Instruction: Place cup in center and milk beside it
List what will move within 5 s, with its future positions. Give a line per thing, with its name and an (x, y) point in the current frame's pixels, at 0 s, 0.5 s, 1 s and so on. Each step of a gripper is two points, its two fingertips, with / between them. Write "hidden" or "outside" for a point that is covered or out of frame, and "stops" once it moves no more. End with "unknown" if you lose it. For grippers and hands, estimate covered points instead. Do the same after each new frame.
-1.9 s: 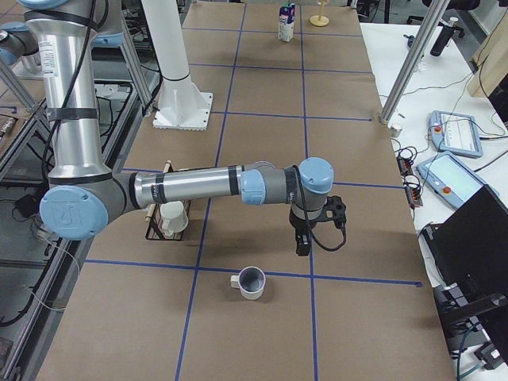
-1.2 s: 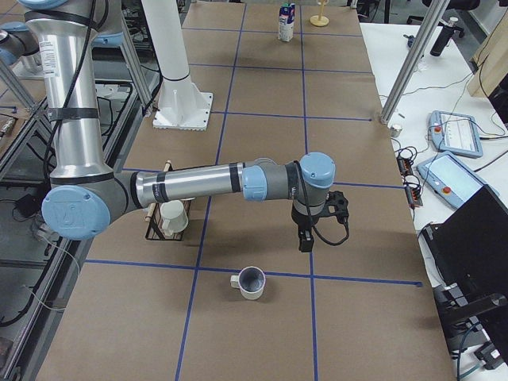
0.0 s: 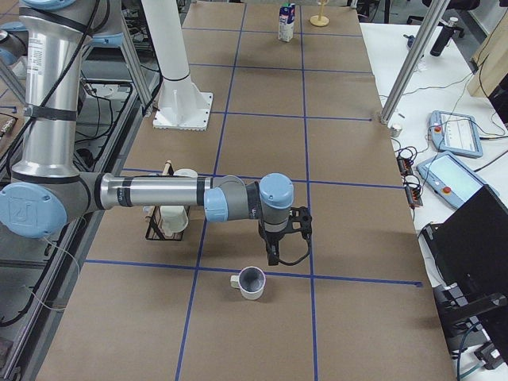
white cup with dark interior: (251, 283) (251, 284) (251, 284) (251, 284) (272, 255) (295, 196) (307, 143) (289, 114) (283, 109) stops
robot's right gripper: (270, 234)/(273, 260) (256, 246)/(259, 271) (251, 257)/(253, 276) (251, 270)/(251, 271) (274, 245)/(274, 247) (314, 180)/(314, 181) (302, 128)/(303, 128) (288, 101)/(288, 102) (282, 100)/(282, 100) (282, 100)/(282, 101) (284, 95)/(286, 100)

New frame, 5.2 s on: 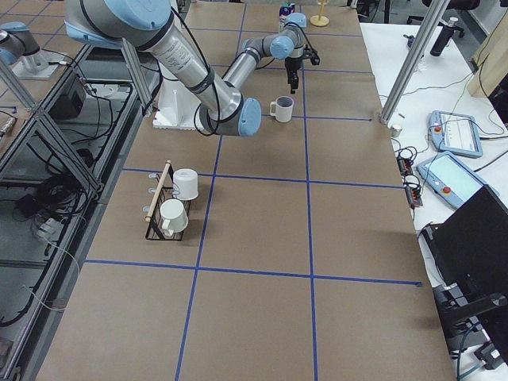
robot's left gripper: outside outside outside outside outside outside/(290, 1) outside/(292, 5) (301, 0)/(293, 6) (297, 9)/(287, 14) (292, 12)/(286, 16) (288, 15)/(287, 15)
robot's right gripper: (290, 86)/(293, 95) (318, 92)/(323, 106) (328, 159)/(337, 178) (291, 228)/(298, 253) (271, 252)/(276, 281) stops

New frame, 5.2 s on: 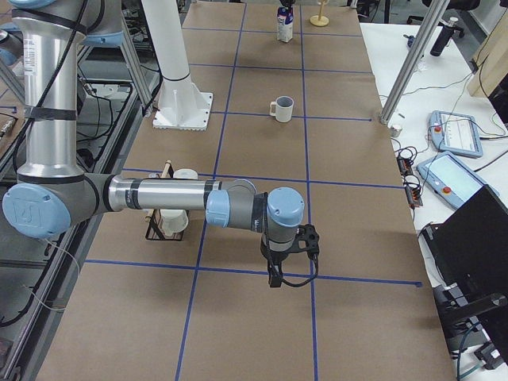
blue and white milk carton: (285, 23) (285, 19) (286, 17) (285, 36) (284, 54) (284, 72) (284, 89) stops
robot's left gripper: (289, 15)/(287, 15) (290, 10)/(289, 11) (292, 5)/(291, 5) (294, 20)/(293, 21) (290, 47)/(289, 48) (291, 68)/(290, 69) (292, 79)/(291, 80) (292, 81)/(291, 83) (299, 65)/(294, 74) (315, 33)/(310, 41) (312, 4)/(307, 11)

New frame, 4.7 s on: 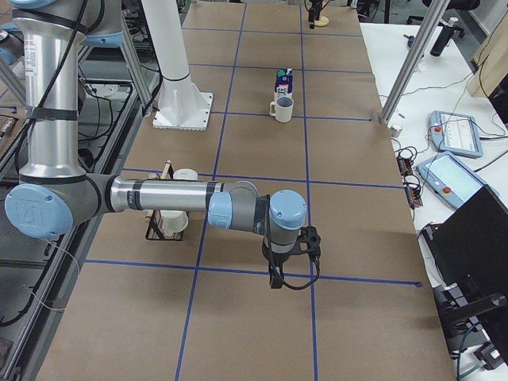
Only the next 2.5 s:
robot's left gripper: (316, 23)/(311, 31) outside/(301, 6) outside stops

